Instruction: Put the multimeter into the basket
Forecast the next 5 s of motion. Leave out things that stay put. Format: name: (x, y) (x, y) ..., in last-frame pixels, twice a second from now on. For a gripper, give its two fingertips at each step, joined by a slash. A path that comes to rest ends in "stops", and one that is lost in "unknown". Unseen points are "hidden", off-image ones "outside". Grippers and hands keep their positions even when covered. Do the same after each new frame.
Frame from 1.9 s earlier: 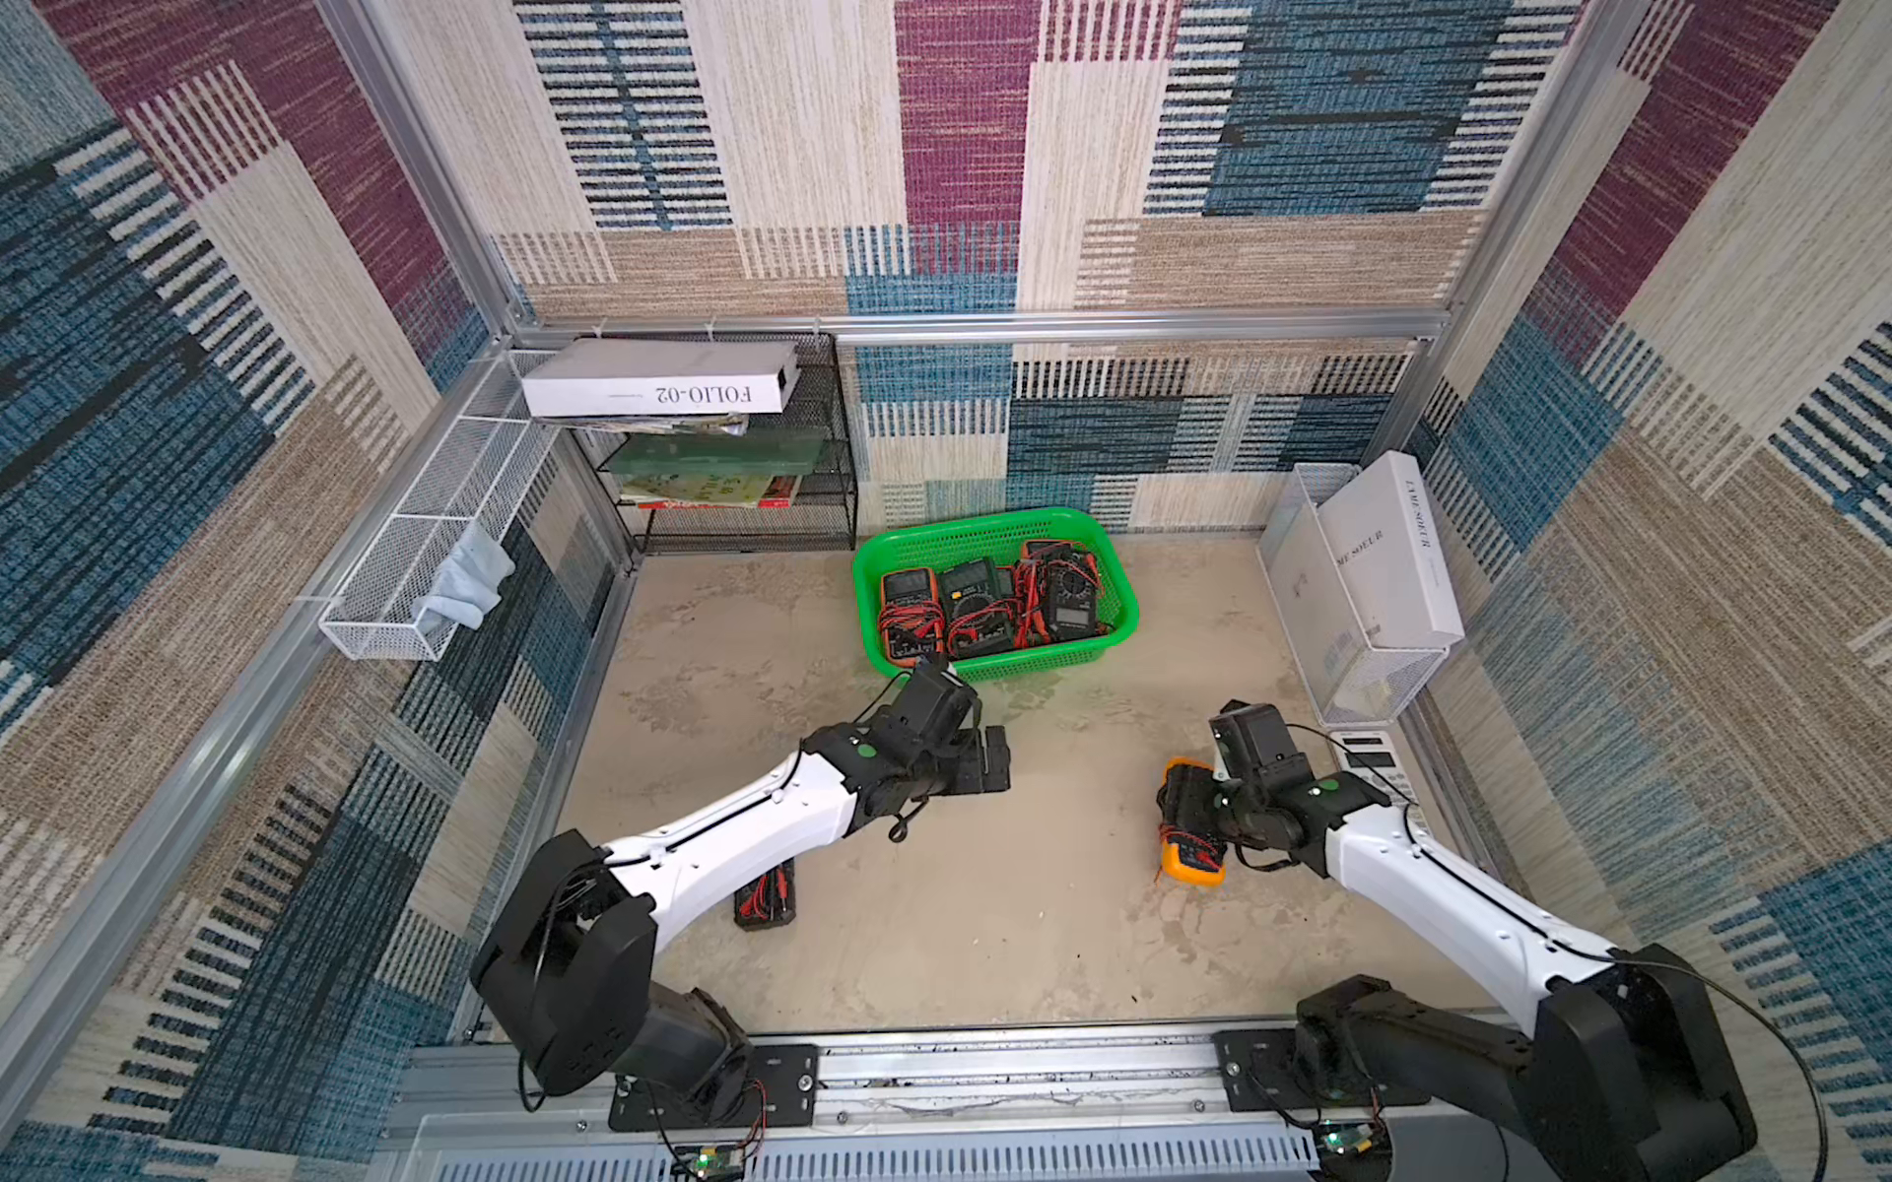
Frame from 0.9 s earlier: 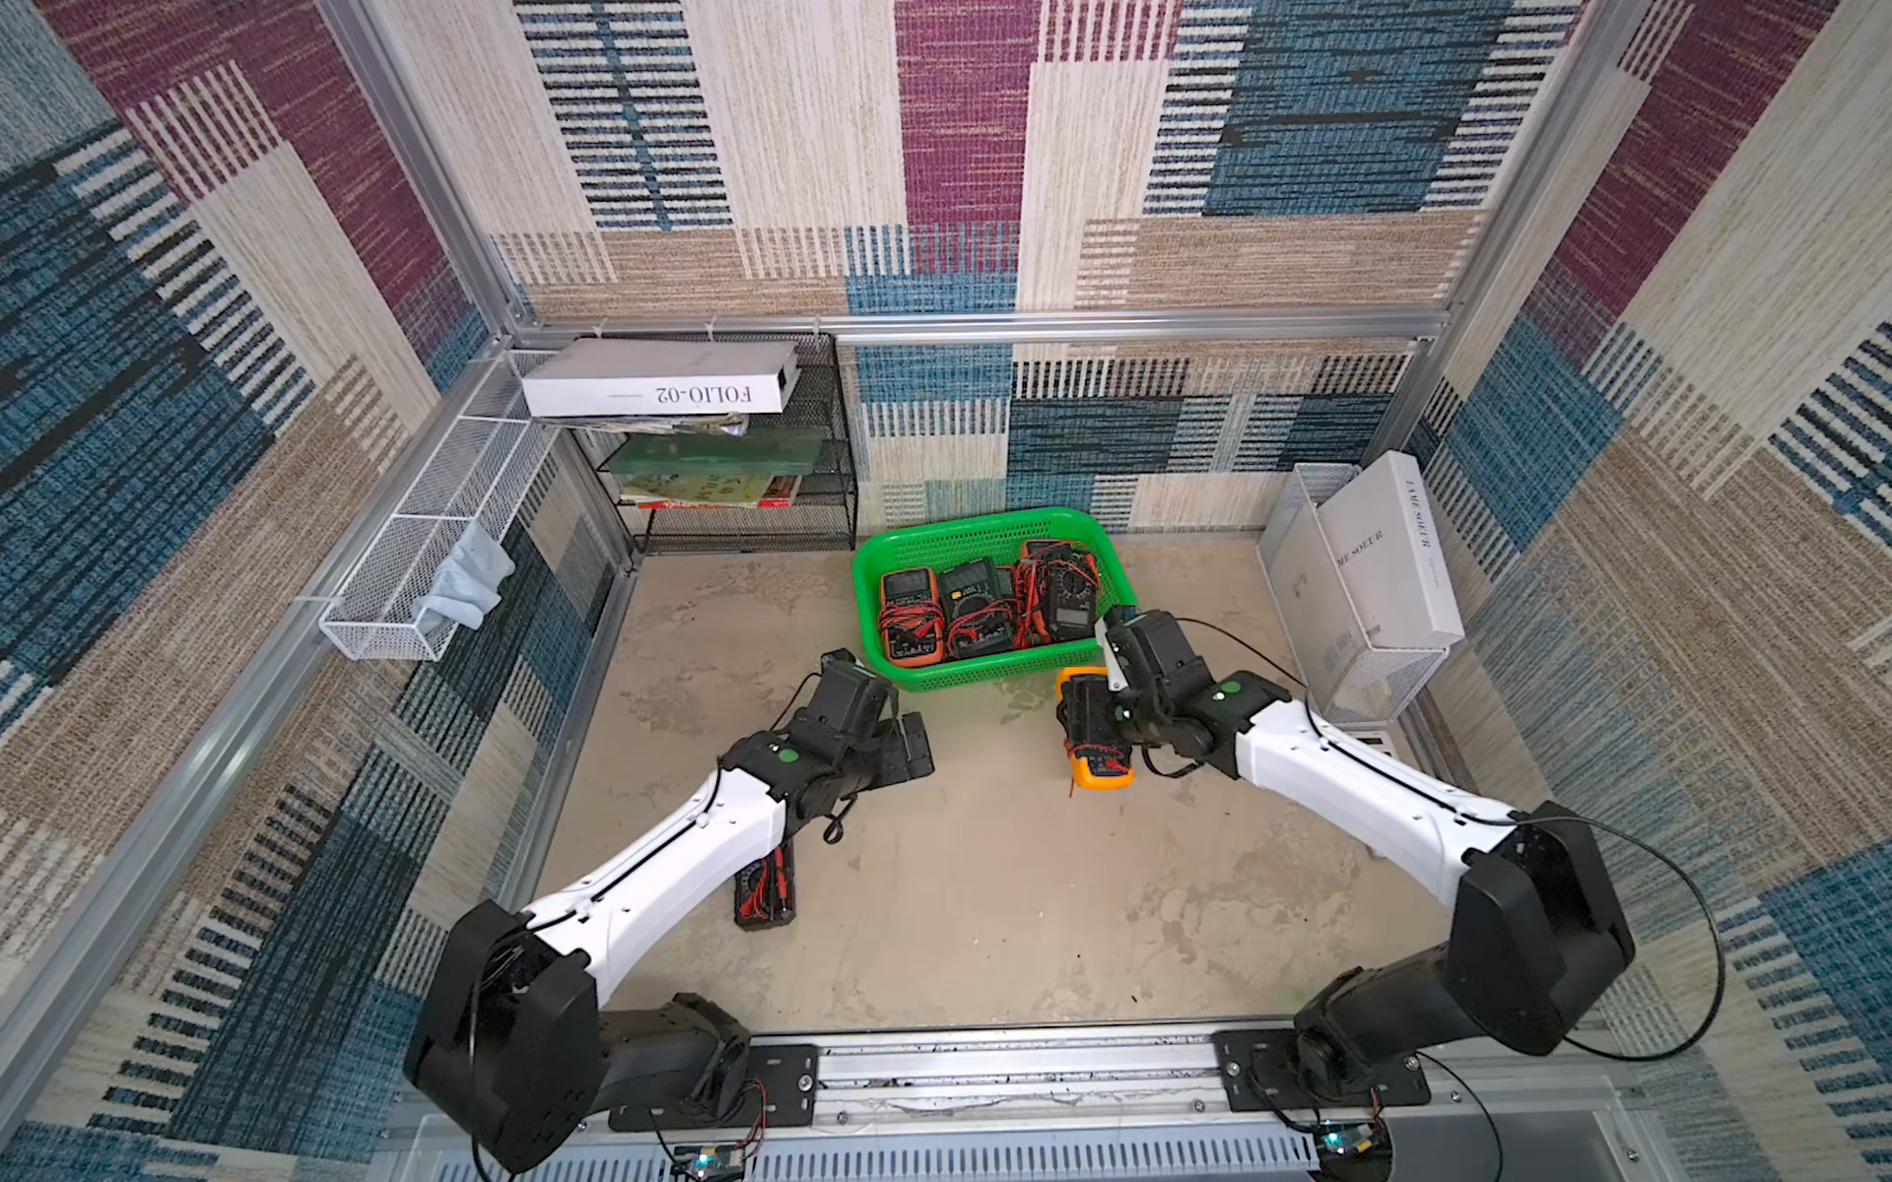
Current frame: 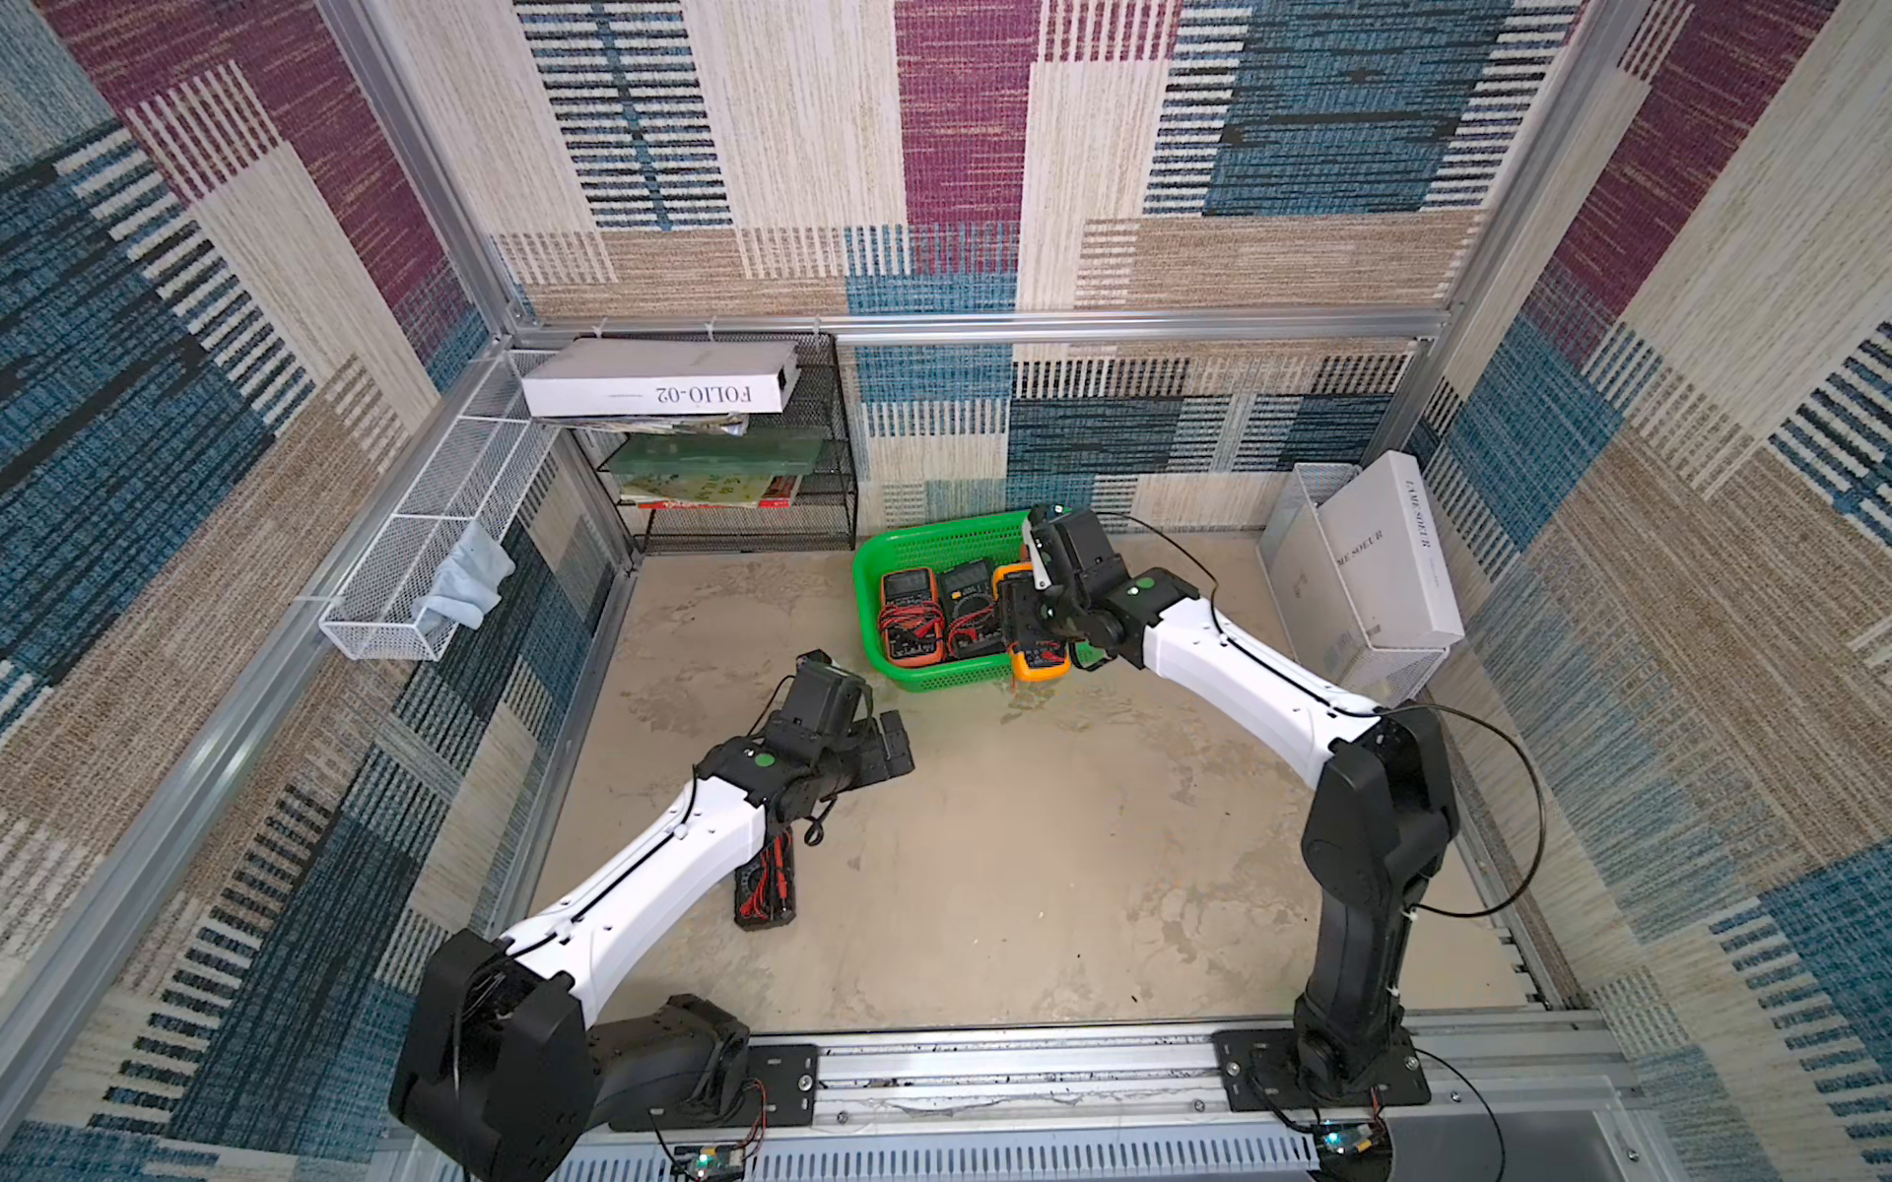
orange multimeter: (1032, 621) (999, 567) stops
robot's left gripper: (832, 763)/(905, 740) (833, 764)/(905, 740) (829, 761)/(901, 737) (828, 761)/(901, 736) (826, 761)/(899, 736) (798, 778)/(874, 751) (743, 870)/(823, 835) (721, 911)/(799, 870) (724, 910)/(800, 868) (728, 911)/(802, 866) (739, 908)/(805, 868)
robot's right gripper: (997, 609)/(1047, 604) (969, 554)/(1018, 547) (964, 572)/(1010, 565) (960, 576)/(1022, 569) (957, 569)/(1023, 562) (939, 580)/(1008, 568) (936, 660)/(1007, 641) (958, 713)/(1030, 694) stops

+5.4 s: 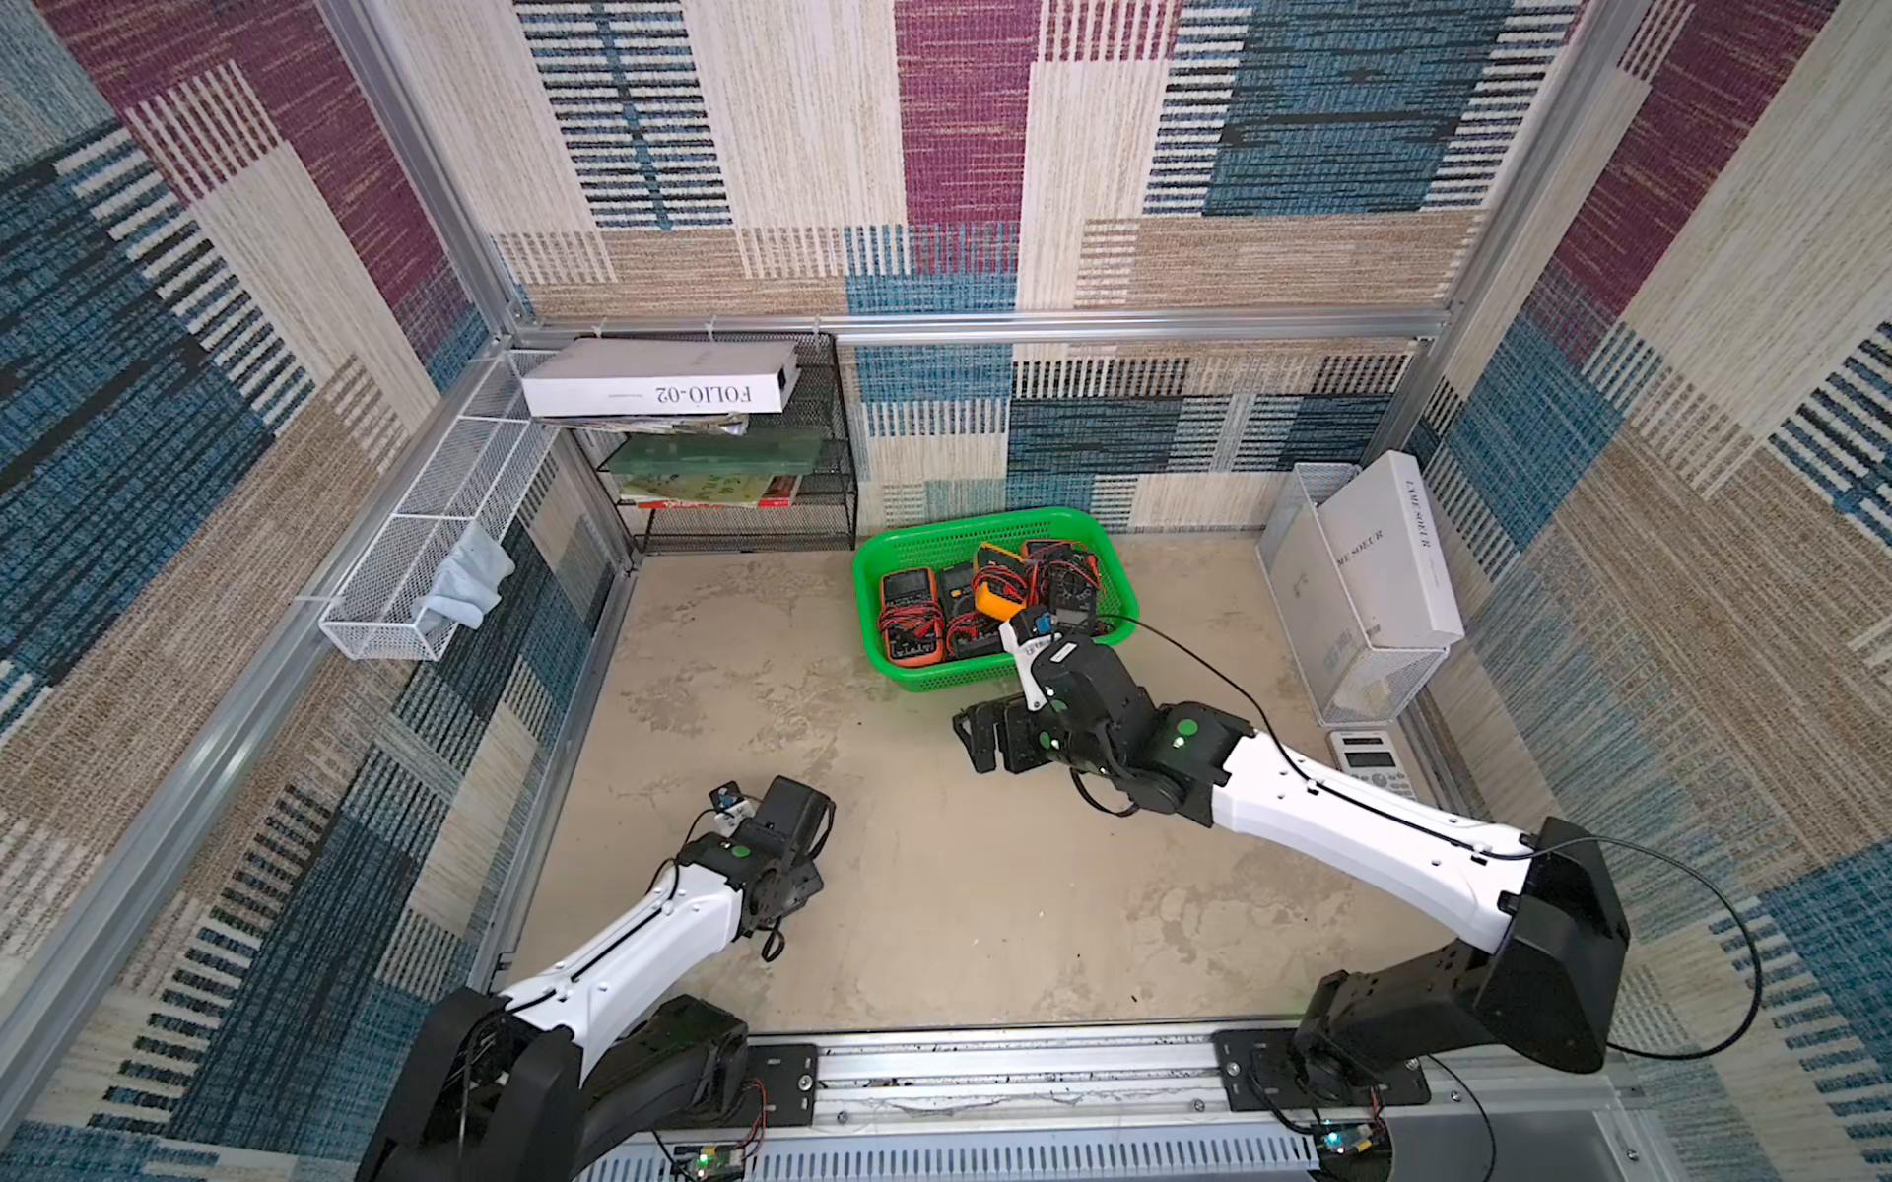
black multimeter with red leads: hidden hidden hidden (857, 647) (890, 620) (916, 604) stops
robot's left gripper: (752, 899)/(797, 873) (770, 863)/(821, 835) (793, 769)/(847, 752) (831, 679)/(886, 670) (877, 616)/(929, 611) (902, 603)/(950, 600) (902, 621)/(949, 618) (893, 617)/(961, 612) (882, 571)/(956, 566) (850, 594)/(930, 592) (758, 673)/(845, 684)
robot's right gripper: (955, 723)/(1028, 703) (955, 724)/(1027, 703) (961, 718)/(1033, 700) (997, 692)/(1066, 681) (1035, 668)/(1101, 664) (1051, 667)/(1117, 667) (1052, 674)/(1118, 675) (1055, 672)/(1120, 673) (1066, 659)/(1132, 661) (1130, 629)/(1203, 639) (1218, 629)/(1293, 652)

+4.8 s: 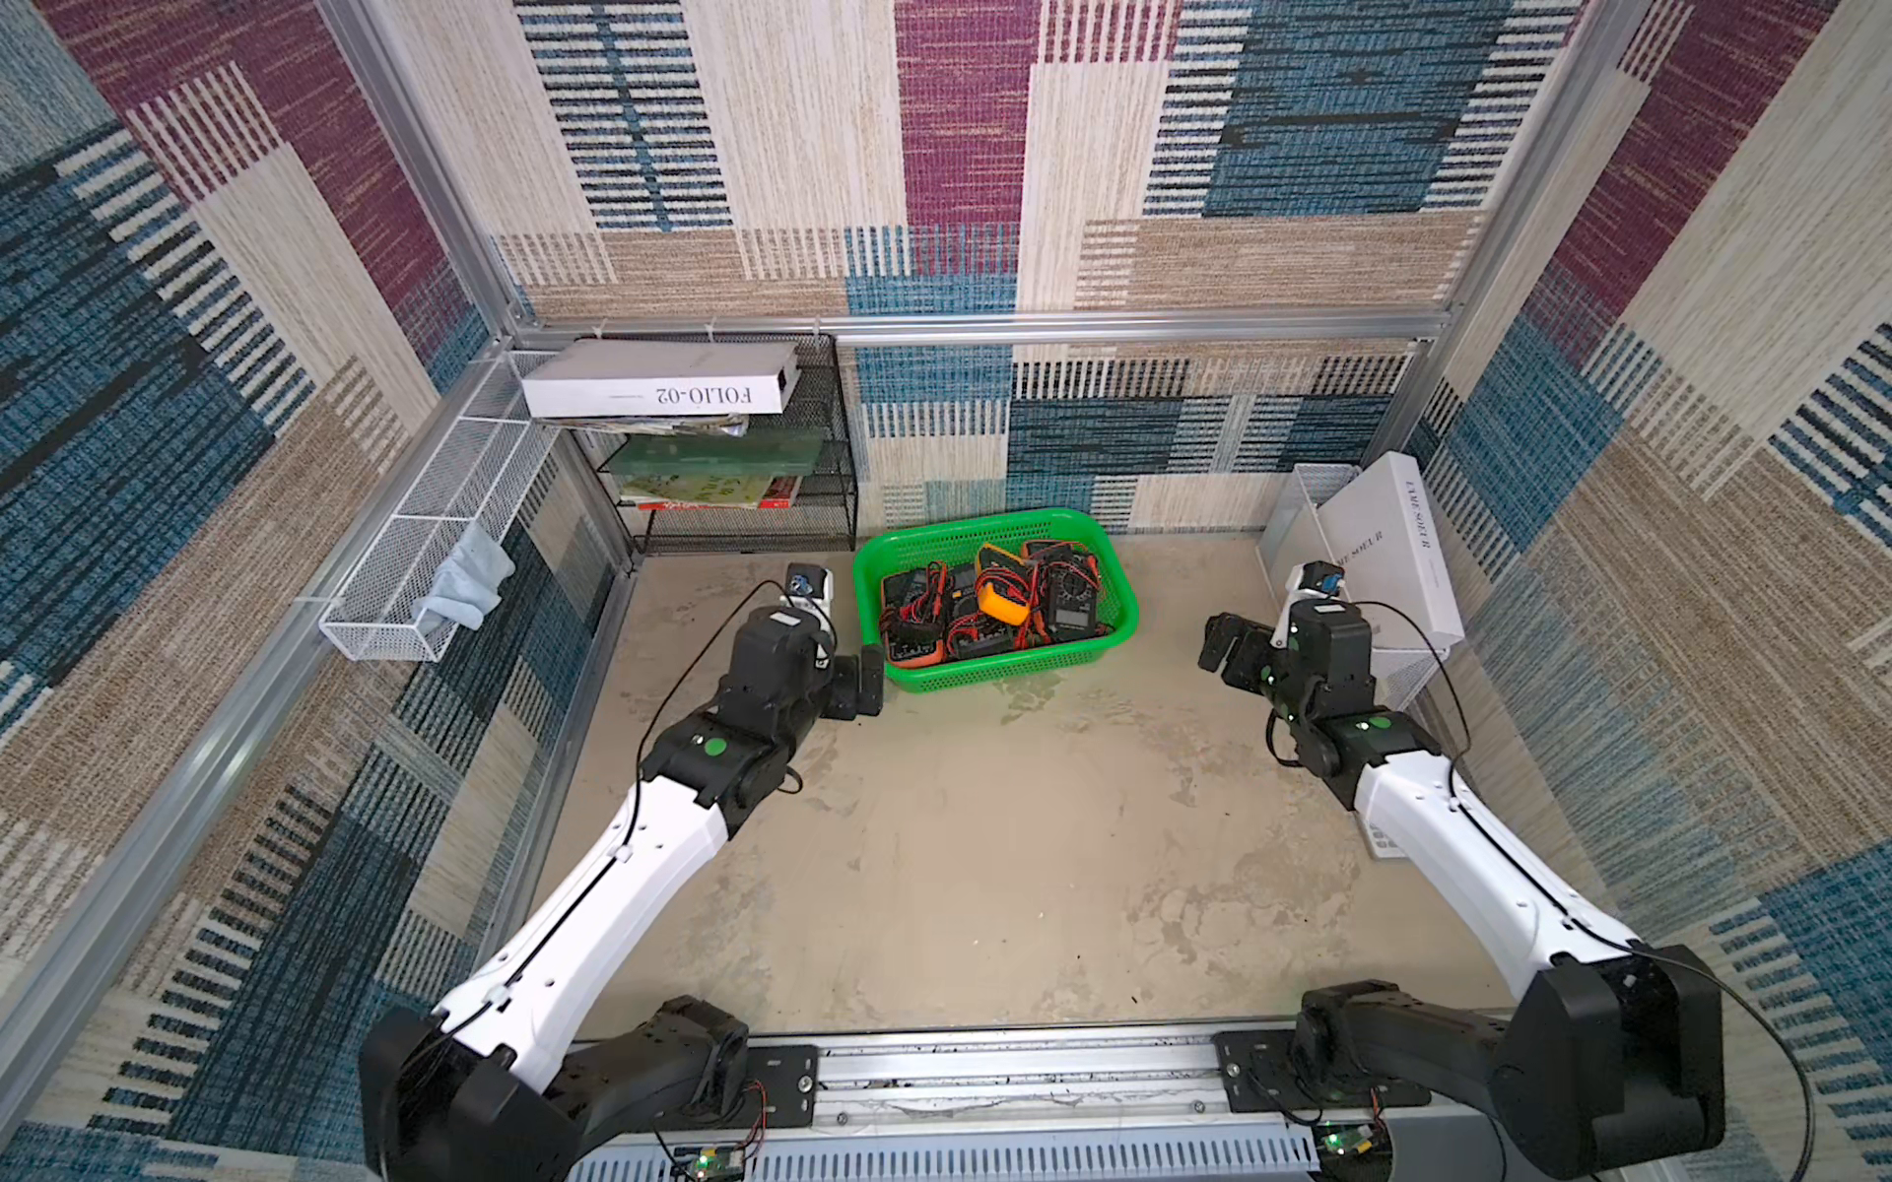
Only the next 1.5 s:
robot's left gripper: (792, 643)/(877, 651) (694, 698)/(780, 697) (721, 732)/(797, 736) (739, 719)/(811, 724)
robot's right gripper: (1208, 621)/(1282, 645) (1247, 644)/(1326, 663) (1278, 690)/(1357, 715) (1238, 706)/(1317, 715)

